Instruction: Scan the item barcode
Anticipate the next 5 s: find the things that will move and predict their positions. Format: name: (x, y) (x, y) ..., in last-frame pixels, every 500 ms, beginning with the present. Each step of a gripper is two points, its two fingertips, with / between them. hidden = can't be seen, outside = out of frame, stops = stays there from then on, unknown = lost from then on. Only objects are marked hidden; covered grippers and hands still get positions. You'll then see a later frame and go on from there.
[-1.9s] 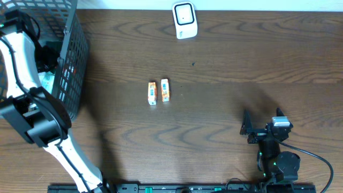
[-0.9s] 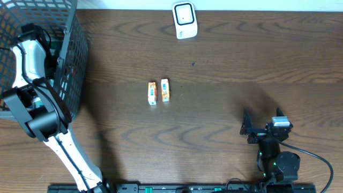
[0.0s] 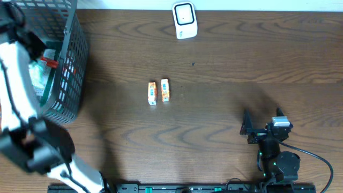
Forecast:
light teal wipes packet: (36, 74) (63, 68) (153, 78) (202, 85) (198, 90) stops
robot's left gripper: (31, 57)/(32, 56) (44, 30)/(45, 29) (174, 59)/(176, 59) (210, 75)/(211, 75) (198, 81)/(216, 84) (185, 60)/(188, 61) (157, 65)/(158, 65) (182, 78)/(183, 78) (194, 87)/(195, 87) (191, 82)/(191, 82) (190, 86)/(191, 86)
robot's right gripper: (246, 110)/(275, 109) (246, 110)/(275, 109) (246, 110)/(275, 109) (246, 110)/(275, 109) (246, 110)/(275, 109) (246, 110)/(275, 109) (238, 111)/(267, 104) (230, 103)/(253, 98) (222, 94)/(222, 94) (217, 86)/(217, 86) (206, 86)/(206, 86)

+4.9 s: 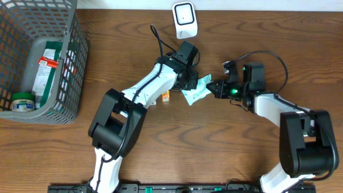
robot's left gripper: (190, 85)/(190, 85) (192, 90)/(193, 90) (193, 90)/(194, 90) (193, 90)/(194, 90) (191, 71)/(192, 71) (187, 83)/(188, 83) (188, 95)/(189, 96) (179, 78)/(180, 78) (160, 66)/(162, 66) (138, 66)/(139, 66) (134, 66)/(136, 66)
robot's right gripper: (208, 86)/(208, 86) (208, 87)/(208, 87) (217, 90)/(217, 90) (230, 92)/(231, 93) (229, 90)/(229, 90) (221, 95)/(221, 95) (222, 94)/(222, 94) (216, 92)/(217, 92) (206, 92)/(208, 93) (208, 90)/(209, 91) (204, 85)/(206, 85)

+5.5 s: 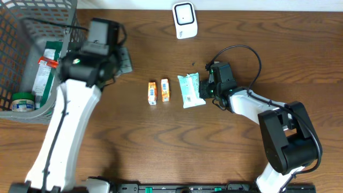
red stick sachet: (57, 65) (57, 65) (57, 65) (57, 65) (57, 65) (57, 65) (50, 58) (39, 49) (66, 54) (135, 58) (200, 80)
robot's left gripper: (117, 61)/(118, 61) (78, 54)/(82, 52) (3, 40)/(15, 24) (19, 45)/(30, 30) (41, 63)/(51, 50) (49, 70)/(58, 59) (54, 66)/(54, 65) (0, 26)/(1, 25) (58, 44)/(59, 43) (131, 50)/(132, 50) (205, 73)/(206, 73)
robot's right gripper: (201, 87)/(203, 87) (208, 93)/(214, 93) (223, 93)/(246, 96) (225, 94)/(248, 97) (225, 94)/(248, 97) (225, 94)/(248, 97) (225, 94)/(248, 97) (225, 94)/(248, 97) (225, 92)/(248, 97) (239, 97)/(258, 104) (259, 98)/(280, 110)

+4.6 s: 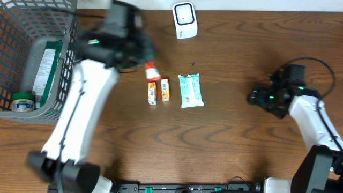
red stick sachet: (149, 60) (212, 85) (209, 94) (188, 89) (179, 88) (174, 92) stops
robot's left gripper: (148, 53)/(149, 53) (213, 80)/(214, 80) (207, 91)/(208, 91) (184, 86)/(185, 86) (174, 84)/(176, 84) (171, 85)/(182, 85) (170, 54)/(183, 54) (53, 32)/(71, 19) (11, 64)/(28, 49) (3, 92)/(25, 77) (13, 99)/(36, 88)
robot's right gripper: (248, 98)/(266, 106) (259, 98)/(280, 110) (257, 98)/(278, 110) (256, 97)/(277, 110) (255, 97)/(275, 109) (255, 97)/(275, 109) (255, 97)/(275, 109) (254, 97)/(275, 109) (253, 96)/(273, 109) (250, 96)/(270, 108) (247, 95)/(267, 105)

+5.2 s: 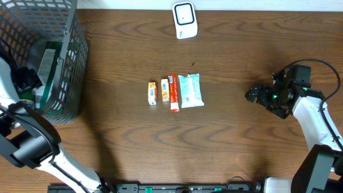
small jar with green lid: (23, 102) (23, 102) (29, 101) (33, 100) (32, 99) (30, 98) (12, 83) (1, 53) (63, 51) (167, 71) (209, 91)
robot's left gripper: (13, 99)/(36, 89) (9, 105)/(33, 94) (18, 107)/(37, 98) (26, 104)/(43, 94) (31, 108)/(47, 98) (31, 106)/(46, 96) outside/(15, 69) outside (45, 47)/(69, 37) (161, 61)/(181, 60) (208, 86)/(225, 89)

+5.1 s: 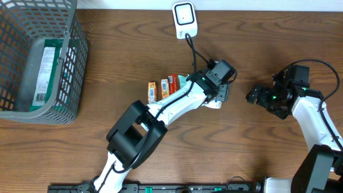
robot's left gripper: (208, 89)/(224, 91) (208, 89)/(224, 92) (206, 89)/(226, 92) (207, 89)/(226, 92) (207, 81)/(228, 84) (167, 65)/(191, 67) (94, 69)/(120, 61) stops
robot's right gripper: (248, 96)/(269, 107) (248, 96)/(269, 107) (248, 96)/(269, 107) (248, 96)/(269, 107) (247, 96)/(267, 107) (242, 96)/(262, 106) (219, 92)/(242, 97) (205, 86)/(229, 87) (204, 85)/(230, 87) (204, 93)/(227, 95) (207, 94)/(226, 95)

